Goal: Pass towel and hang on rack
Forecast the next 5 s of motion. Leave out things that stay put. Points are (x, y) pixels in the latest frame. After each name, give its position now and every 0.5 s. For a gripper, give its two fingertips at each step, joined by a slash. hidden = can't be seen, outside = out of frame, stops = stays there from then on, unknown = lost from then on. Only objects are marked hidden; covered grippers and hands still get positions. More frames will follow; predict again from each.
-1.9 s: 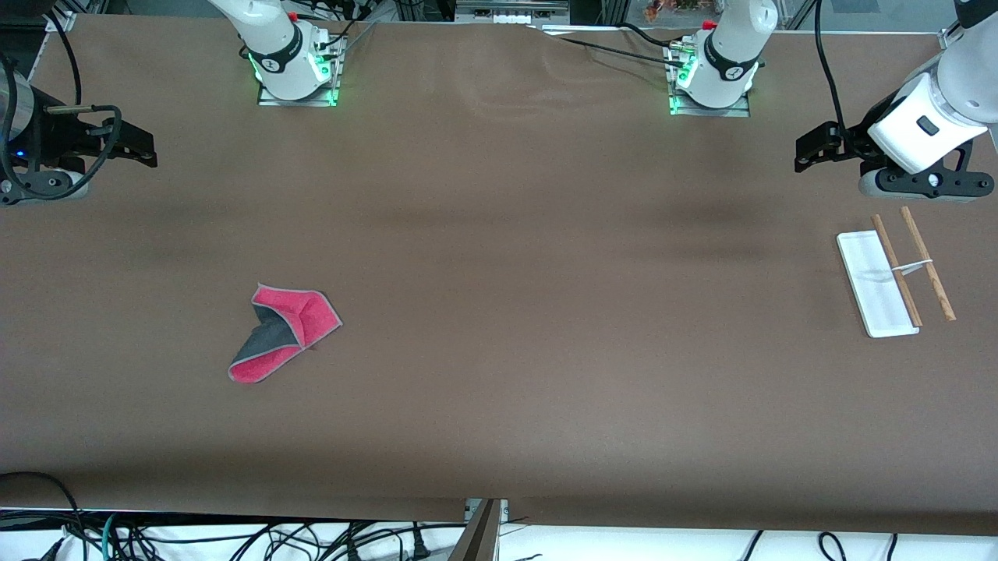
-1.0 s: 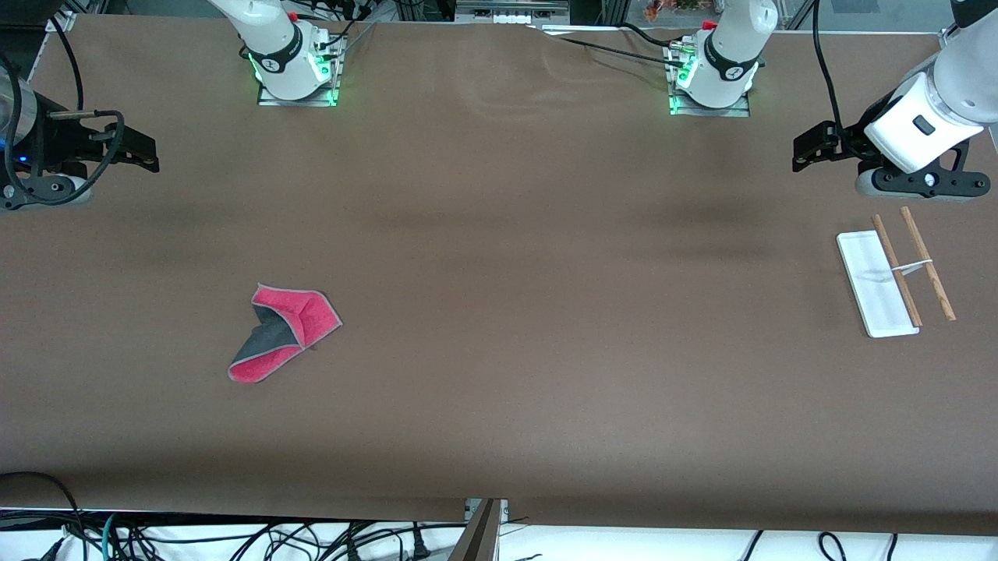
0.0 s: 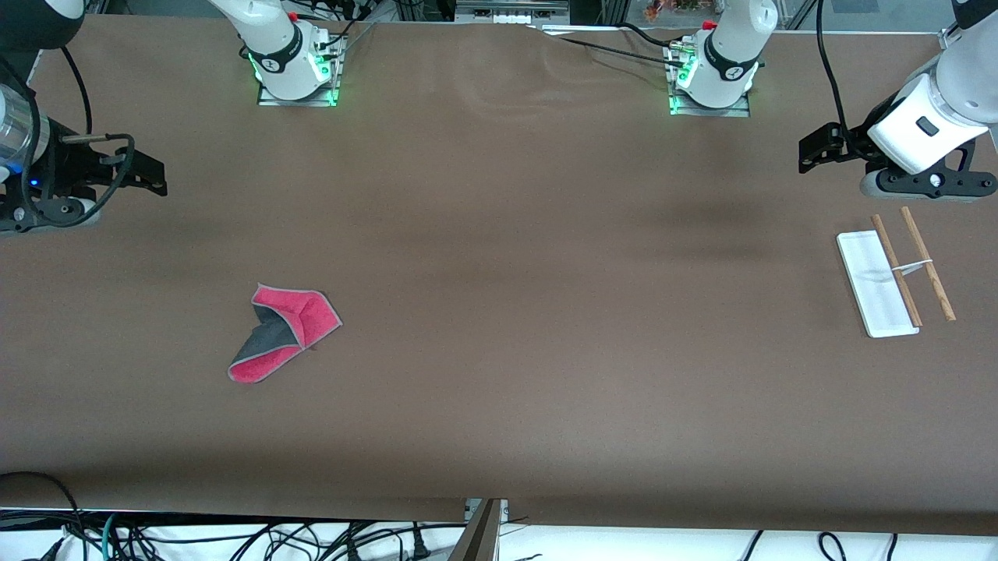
pink and grey towel: (284, 330) (284, 330) (284, 330) (284, 330) (284, 330) (284, 330) (285, 330) (285, 331) (290, 334) (350, 328) (437, 307)
robot's left gripper: (803, 166)/(863, 169) (803, 173)/(864, 176) (802, 178)/(862, 181) (800, 182)/(860, 185) (801, 183)/(860, 186) (801, 183)/(861, 186) (802, 183)/(862, 186) (802, 183)/(862, 186) (802, 183)/(862, 186) (802, 183)/(862, 186) (812, 194)/(871, 197)
robot's right gripper: (97, 197)/(161, 189) (160, 252)/(216, 242) (210, 293)/(258, 282) (246, 325)/(290, 315) (274, 334)/(315, 323) (281, 343)/(322, 332) (294, 344)/(319, 336) (307, 337)/(308, 337) (305, 337)/(306, 337) (342, 319)/(343, 318) (425, 278)/(426, 278)

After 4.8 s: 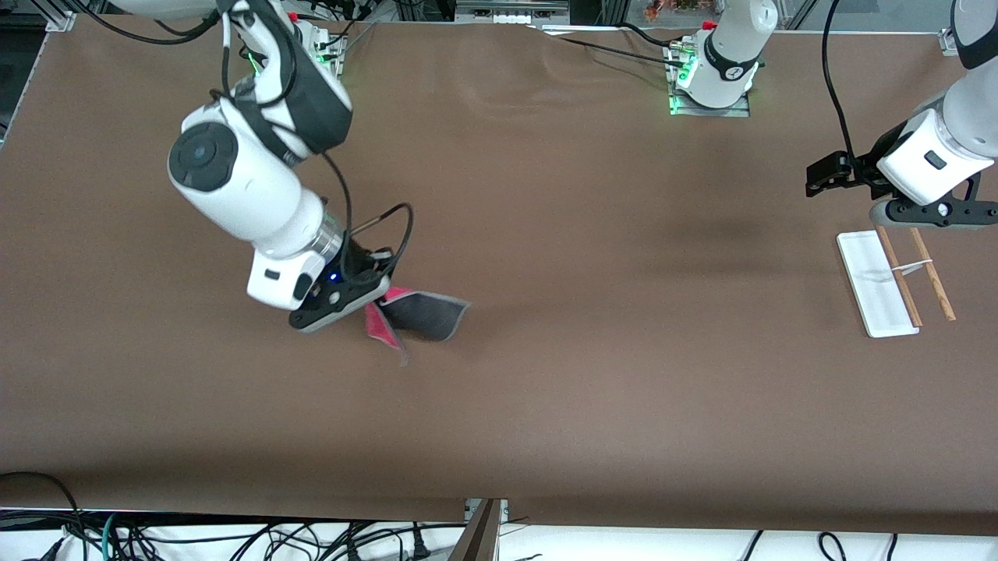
pink and grey towel: (410, 318) (468, 295) (526, 272) (579, 238) (602, 223) (592, 241) stops
robot's left gripper: (810, 190)/(869, 192) (810, 201)/(868, 204) (797, 218)/(851, 232) (758, 250)/(794, 282) (716, 244)/(735, 285) (690, 239)/(703, 282) (653, 238)/(665, 282) (633, 245)/(644, 289) (628, 250)/(638, 295) stops
robot's right gripper: (380, 299)/(381, 298) (476, 256)/(477, 255) (542, 240)/(542, 239) (601, 196)/(602, 195) (629, 186)/(630, 185) (619, 203)/(619, 202) stops

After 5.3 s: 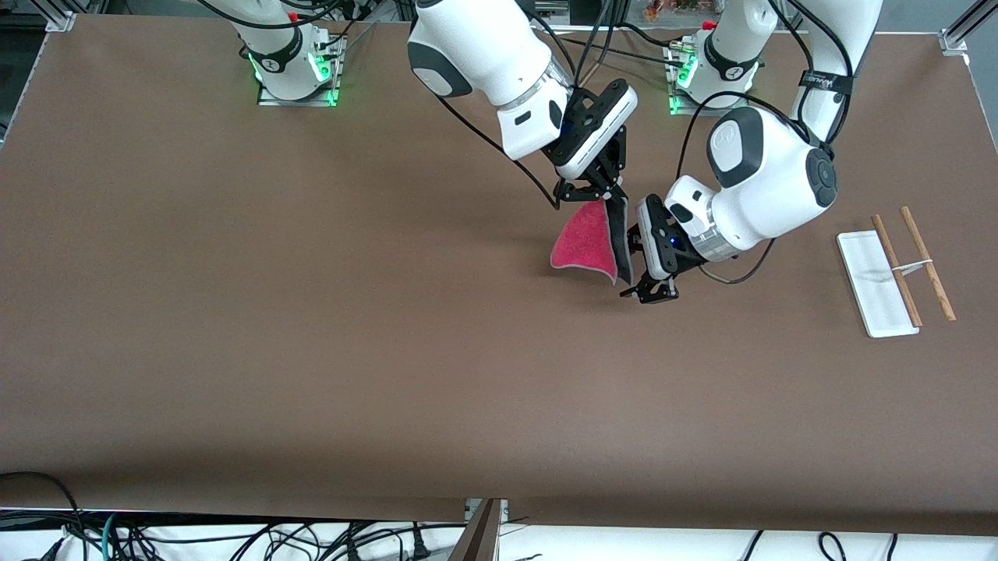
pink and grey towel: (594, 243) (596, 241) (594, 243) (612, 250) (666, 275) (720, 297) (781, 295) (843, 293) (902, 291) (912, 281) (916, 275)
robot's left gripper: (618, 260)/(625, 294) (613, 263)/(618, 289) (613, 276)/(614, 278) (636, 287)/(636, 288) (695, 291)/(695, 292) (746, 288)/(746, 289) (832, 273)/(832, 274) (901, 279)/(901, 280) (958, 271)/(958, 272) (988, 256)/(988, 257) outside
robot's right gripper: (620, 203)/(621, 202) (621, 203)/(621, 202) (621, 203)/(622, 202) (622, 203)/(623, 202) (619, 208)/(627, 198) (602, 221)/(639, 178) (546, 259)/(593, 215) (464, 312)/(517, 275) (305, 339)/(365, 318) (120, 282)/(186, 281) (46, 177)/(111, 188)

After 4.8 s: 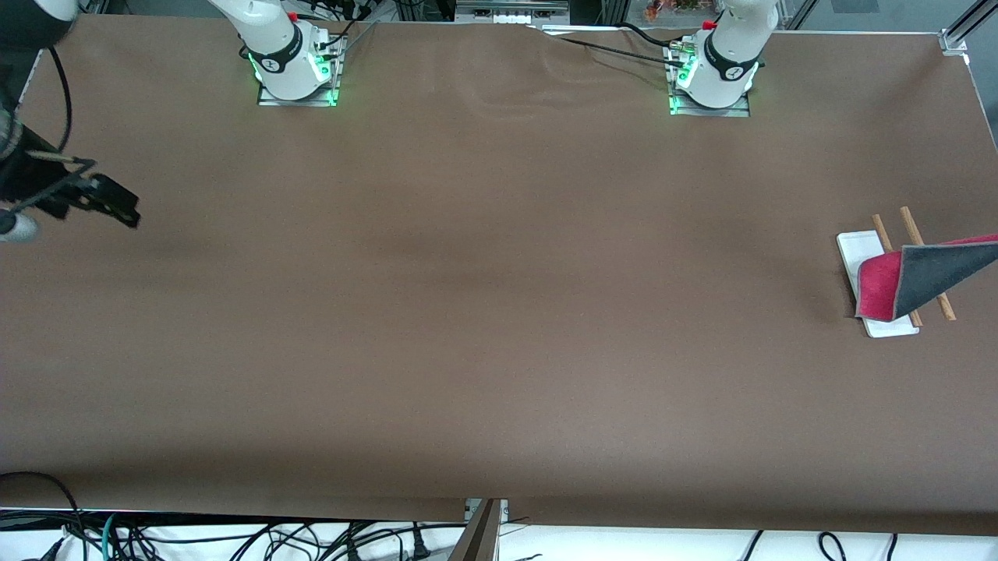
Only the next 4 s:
pink and grey towel: (917, 276) (915, 274) (892, 282) stops
robot's left gripper: outside outside (977, 235)/(996, 269) outside outside (917, 208)/(975, 239) (831, 181)/(890, 195) (820, 180)/(880, 184) (825, 181)/(884, 183)
robot's right gripper: (71, 219)/(137, 226) (55, 170)/(120, 180) (65, 175)/(130, 178) (66, 180)/(131, 182) (66, 186)/(131, 188) stops

